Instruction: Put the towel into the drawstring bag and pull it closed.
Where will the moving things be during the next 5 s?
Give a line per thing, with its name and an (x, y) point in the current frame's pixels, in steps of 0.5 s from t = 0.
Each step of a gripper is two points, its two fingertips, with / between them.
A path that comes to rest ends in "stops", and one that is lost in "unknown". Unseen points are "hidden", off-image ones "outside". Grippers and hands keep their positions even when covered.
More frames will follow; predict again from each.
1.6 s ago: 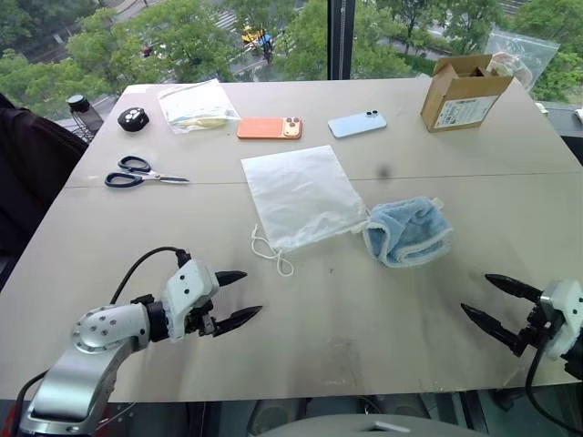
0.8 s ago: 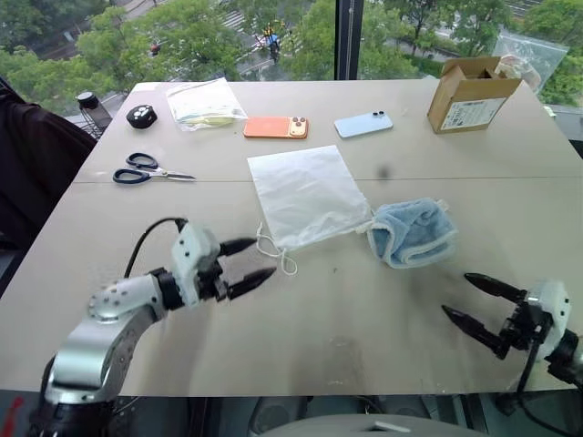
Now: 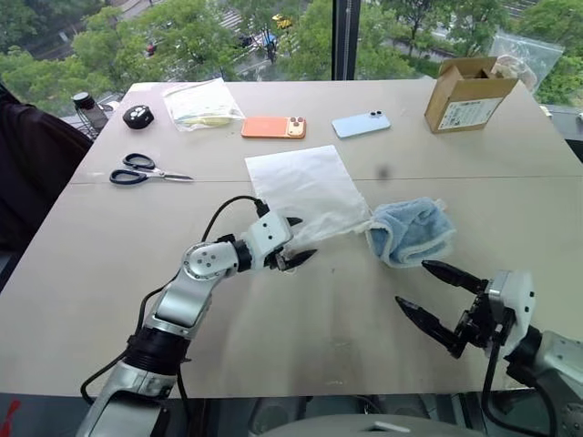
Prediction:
white drawstring bag: (305, 197) (305, 191) (304, 183) (300, 170) (297, 168) (296, 168) (300, 168) (299, 170) (298, 166) (297, 162) (289, 157)
light blue towel: (408, 232) (408, 232) (407, 232) (401, 231) (409, 231) (433, 228) (435, 229) (424, 228) (388, 220) (353, 212) (335, 198)
left gripper: (303, 220)/(318, 249) (303, 215)/(312, 230) (302, 204)/(306, 208) (298, 180)/(303, 182) (297, 179)/(301, 182) (296, 173)/(300, 176) (298, 177)/(303, 179) (297, 177)/(301, 180) (304, 178)/(308, 181) (311, 179)/(315, 182) (321, 186)/(326, 190)
right gripper: (421, 262)/(394, 296) (425, 249)/(396, 281) (428, 230)/(396, 258) (412, 198)/(380, 217) (383, 191)/(355, 218) (435, 220)/(416, 232) (437, 222)/(422, 232) (422, 223)/(413, 226) (388, 216)/(381, 219) (355, 209)/(348, 213) (336, 196)/(330, 200)

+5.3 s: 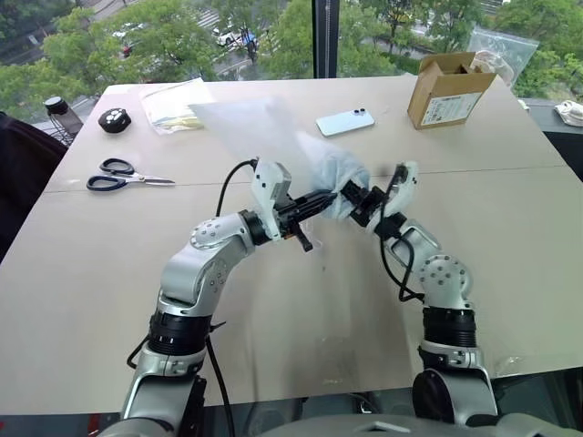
white drawstring bag: (278, 152) (282, 139) (299, 122) (322, 121) (346, 187) (335, 178) (336, 178) (339, 176) (339, 171) (340, 167) (344, 167)
light blue towel: (339, 183) (338, 170) (349, 156) (358, 149) (352, 195) (342, 186) (342, 185) (346, 180) (343, 173) (340, 167) (349, 167)
left gripper: (332, 190)/(336, 195) (353, 178)/(357, 183) (362, 171)/(367, 177) (362, 177)/(366, 183) (349, 147)/(353, 150) (318, 137)/(322, 139) (319, 139)/(323, 142) (322, 138)/(326, 141) (328, 129)/(332, 132) (334, 120)/(339, 124) (340, 124)/(344, 128)
right gripper: (346, 181)/(341, 187) (349, 177)/(344, 182) (359, 170)/(355, 175) (369, 174)/(364, 179) (358, 192)/(345, 203) (404, 182)/(375, 198) (385, 184)/(372, 191) (388, 179)/(380, 182) (405, 176)/(389, 183) (422, 173)/(398, 184) (408, 179)/(389, 197)

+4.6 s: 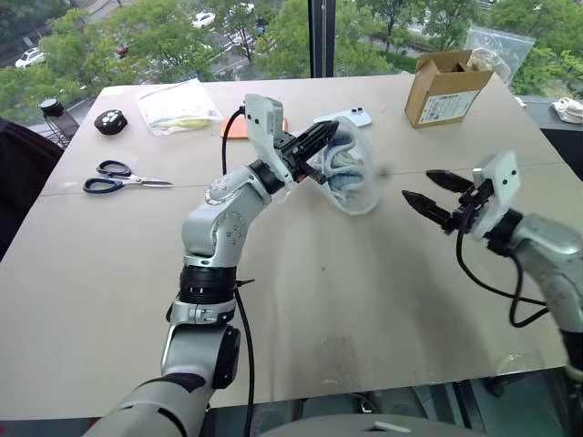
light blue towel: (343, 167) (350, 167) (357, 168) (361, 171) (359, 173) (359, 175) (360, 176) stops
left gripper: (334, 120)/(339, 124) (341, 125)/(345, 129) (348, 130)/(351, 134) (350, 136)/(354, 139) (349, 139)/(352, 142) (351, 141)/(354, 144) (352, 142)/(356, 145) (354, 143)/(358, 146) (354, 148)/(358, 152) stops
right gripper: (425, 172)/(402, 190) (403, 181)/(386, 198) (382, 189)/(370, 206) (381, 194)/(369, 213) (399, 169)/(379, 198) (390, 172)/(377, 199) (390, 174)/(381, 194) (389, 177)/(385, 189) (390, 190)/(387, 198) (382, 191)/(379, 198) (376, 188)/(373, 193)

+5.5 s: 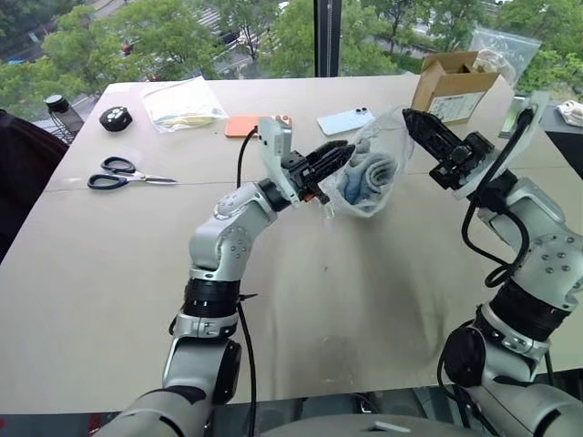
white drawstring bag: (365, 166) (362, 164) (362, 161) (391, 125) (291, 148) (295, 155) (331, 201) (328, 210) (326, 208) (321, 203) (326, 195)
light blue towel: (367, 174) (365, 172) (364, 167) (385, 134) (290, 151) (294, 155) (332, 197) (332, 206) (331, 204) (328, 199) (333, 191)
left gripper: (348, 141)/(355, 146) (332, 166)/(346, 179) (311, 183)/(332, 204) (230, 93)/(241, 101) (105, 101)/(112, 103) (281, 63)/(289, 66) (347, 116)/(353, 121) (312, 146)/(317, 151) (298, 152)/(308, 163) (283, 151)/(304, 173) (255, 212)/(272, 237)
right gripper: (406, 108)/(403, 112) (404, 103)/(400, 107) (410, 97)/(406, 100) (533, 70)/(527, 74) outside (486, 84)/(479, 88) (461, 95)/(452, 105) (369, 158)/(352, 184) (344, 163)/(328, 182) (345, 148)/(340, 151) (365, 122)/(361, 126)

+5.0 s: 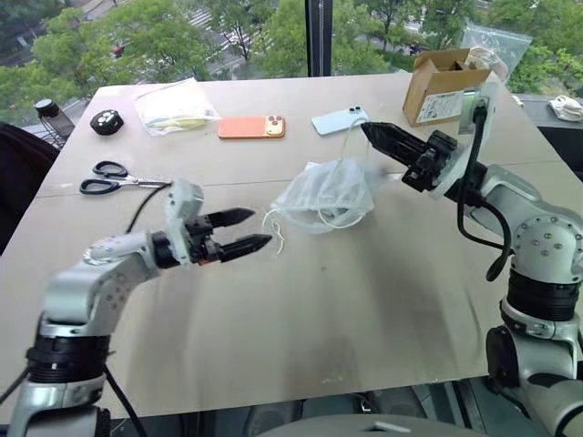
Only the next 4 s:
white drawstring bag: (326, 195) (330, 190) (356, 182) (359, 180) (359, 179) (360, 180) (359, 166) (354, 148) (350, 154)
light blue towel: (333, 191) (339, 187) (362, 181) (366, 179) (365, 179) (366, 179) (363, 166) (355, 149) (351, 153)
left gripper: (255, 212)/(272, 237) (260, 200)/(284, 220) (270, 203)/(283, 214) (318, 215)/(326, 229) (338, 213)/(355, 246) (349, 224)/(358, 243) (304, 193)/(309, 196) (217, 159)/(222, 162) (177, 163)/(182, 166)
right gripper: (365, 122)/(361, 126) (381, 117)/(376, 119) (391, 115)/(386, 118) (388, 116)/(382, 120) (386, 117)/(380, 120) (390, 115)/(385, 119) (428, 114)/(423, 118) (504, 123)/(498, 127) (541, 135)/(536, 138)

